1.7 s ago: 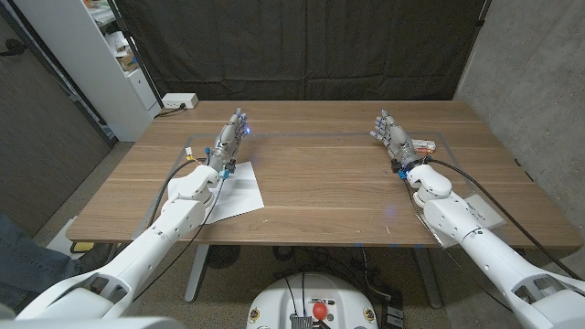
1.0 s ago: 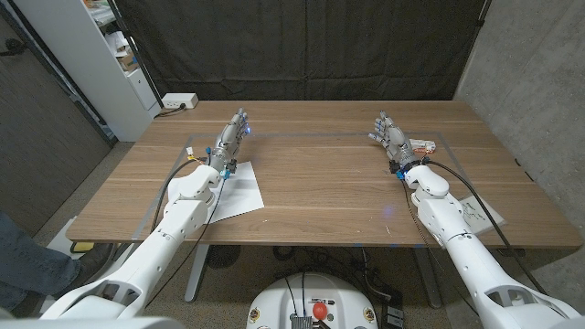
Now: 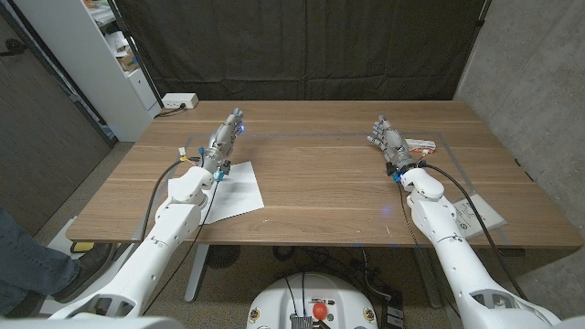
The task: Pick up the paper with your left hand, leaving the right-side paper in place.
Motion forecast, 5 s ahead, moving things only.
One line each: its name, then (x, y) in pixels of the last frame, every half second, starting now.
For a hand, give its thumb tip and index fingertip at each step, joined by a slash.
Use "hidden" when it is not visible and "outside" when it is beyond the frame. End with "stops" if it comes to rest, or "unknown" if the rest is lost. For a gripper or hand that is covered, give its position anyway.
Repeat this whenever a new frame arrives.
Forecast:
left robot hand: (241, 114)/(237, 109) (236, 113)/(232, 109) (231, 112)/(227, 109) (228, 112)/(224, 111) (226, 111)/(223, 112) (222, 112)/(220, 112) (216, 116)/(216, 112) (209, 121)/(212, 112) (205, 123)/(207, 114) (204, 127)/(204, 115) (201, 129)/(199, 116)

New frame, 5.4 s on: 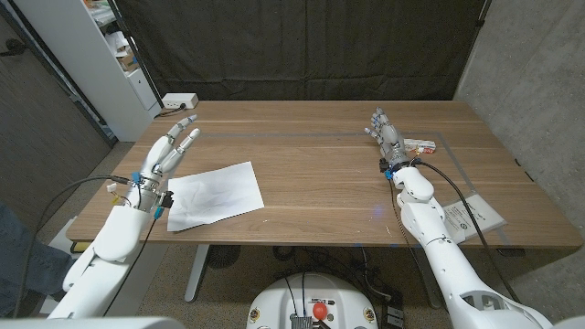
left robot hand: (198, 131)/(196, 117) (198, 135)/(193, 119) (201, 140)/(193, 122) (201, 143)/(191, 124) (201, 146)/(189, 126) (205, 153)/(192, 130) (210, 161)/(195, 135) (214, 170)/(198, 138) (217, 179)/(202, 144) (218, 186)/(204, 151) (219, 190)/(207, 155)

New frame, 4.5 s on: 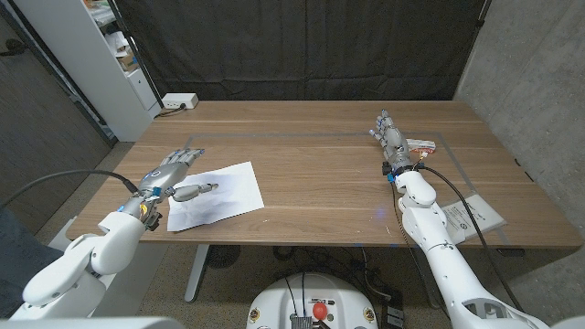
left robot hand: (218, 186)/(204, 151) (219, 190)/(207, 155) (221, 194)/(210, 160) (224, 198)/(213, 164) (226, 200)/(214, 168) (227, 203)/(215, 172) (229, 205)/(215, 176) (230, 207)/(216, 180) (233, 207)/(217, 181) (234, 204)/(219, 182) (233, 201)/(221, 181)

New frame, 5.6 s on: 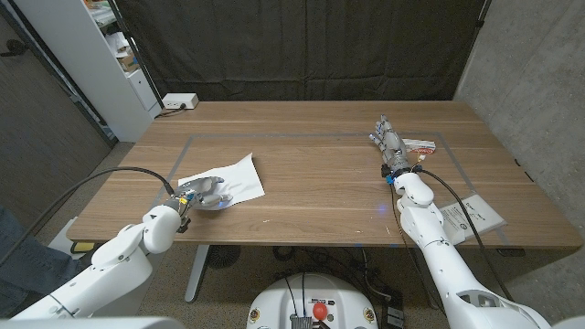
white paper sheet: (220, 186) (220, 185) (220, 185) (220, 182) (220, 179) (219, 175) (219, 170) (219, 165) (219, 160) (219, 155) (219, 149)
left robot hand: (231, 197)/(224, 180) (227, 196)/(225, 181) (226, 196)/(225, 179) (226, 190)/(225, 175) (225, 186)/(225, 171) (223, 182)/(224, 166) (222, 177)/(224, 162) (222, 173)/(224, 156) (221, 168)/(225, 151) (221, 162)/(225, 144) (221, 156)/(225, 138)
right robot hand: (370, 136)/(383, 115) (370, 136)/(385, 115) (372, 135)/(388, 115) (373, 134)/(389, 113) (374, 132)/(390, 112) (375, 130)/(391, 110) stops

